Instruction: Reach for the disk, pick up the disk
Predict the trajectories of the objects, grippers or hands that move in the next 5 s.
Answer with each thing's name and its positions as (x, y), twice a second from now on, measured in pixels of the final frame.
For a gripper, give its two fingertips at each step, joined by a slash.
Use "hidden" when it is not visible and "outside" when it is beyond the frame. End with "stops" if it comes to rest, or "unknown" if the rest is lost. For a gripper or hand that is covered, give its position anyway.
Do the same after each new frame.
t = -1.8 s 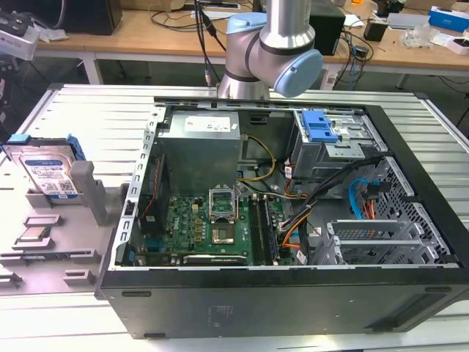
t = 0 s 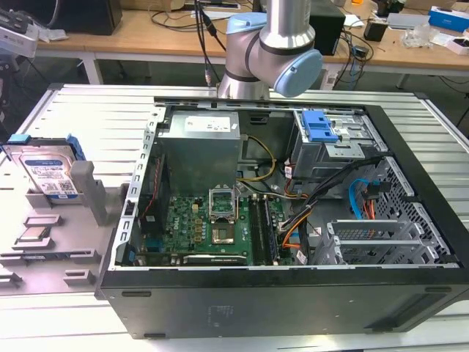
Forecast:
black two-finger gripper: (0, 151)/(4, 139) (0, 149)/(6, 135) (0, 147)/(8, 132) (0, 144)/(10, 129) (0, 139)/(15, 124) (0, 137)/(19, 121) (0, 136)/(21, 121) (2, 137)/(22, 122) (4, 139)/(23, 124) (6, 142)/(23, 126) (9, 145)/(24, 128)

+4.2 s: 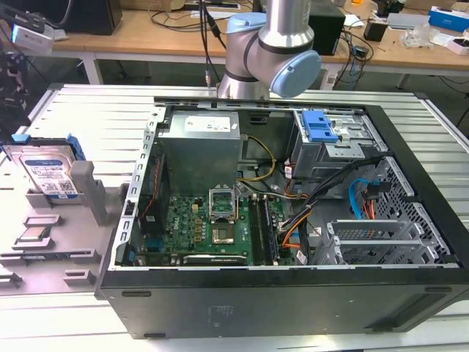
black two-finger gripper: (5, 140)/(23, 125) (7, 143)/(23, 127) (10, 146)/(24, 129) (12, 150)/(25, 132) (14, 152)/(27, 134) (15, 153)/(27, 136) (16, 154)/(28, 137) (18, 156)/(29, 138) (19, 158)/(30, 140) (21, 161)/(32, 142) (23, 163)/(34, 145)

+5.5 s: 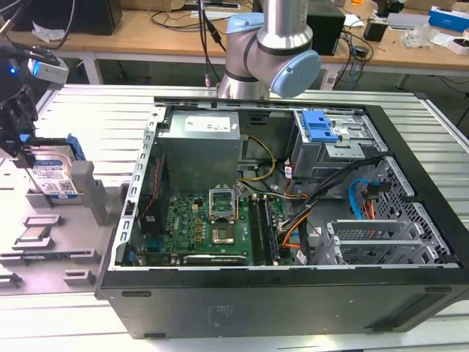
hard disk in blue caddy: (51, 170) (51, 169) (51, 169) (51, 169) (51, 169) (50, 168) (49, 165) (47, 161) (45, 156) (43, 150) (41, 145)
black two-finger gripper: (25, 166)/(36, 147) (26, 165)/(32, 152) (26, 164)/(31, 153) (26, 164)/(31, 153) (26, 164)/(31, 153) (25, 163)/(30, 152) (23, 160)/(28, 149) (21, 156)/(26, 145) (18, 151)/(23, 140) (15, 145)/(20, 134) (11, 138)/(17, 127)

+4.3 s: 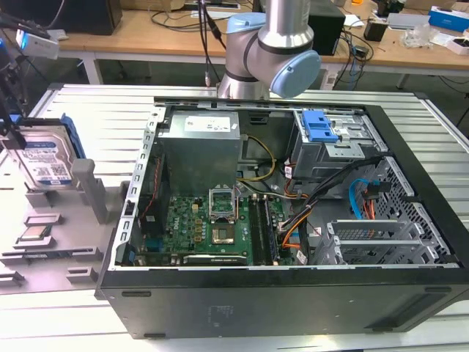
hard disk in blue caddy: (44, 153) (42, 147) (40, 142) (37, 136) (35, 130) (33, 124) (30, 117) (27, 108) (23, 98) (18, 84) (12, 68)
black two-finger gripper: (16, 147)/(21, 136) (12, 141)/(18, 130) (9, 134)/(15, 123) (6, 127)/(11, 116) (3, 120)/(8, 110) (1, 114)/(5, 103) (0, 106)/(2, 96) outside outside outside outside

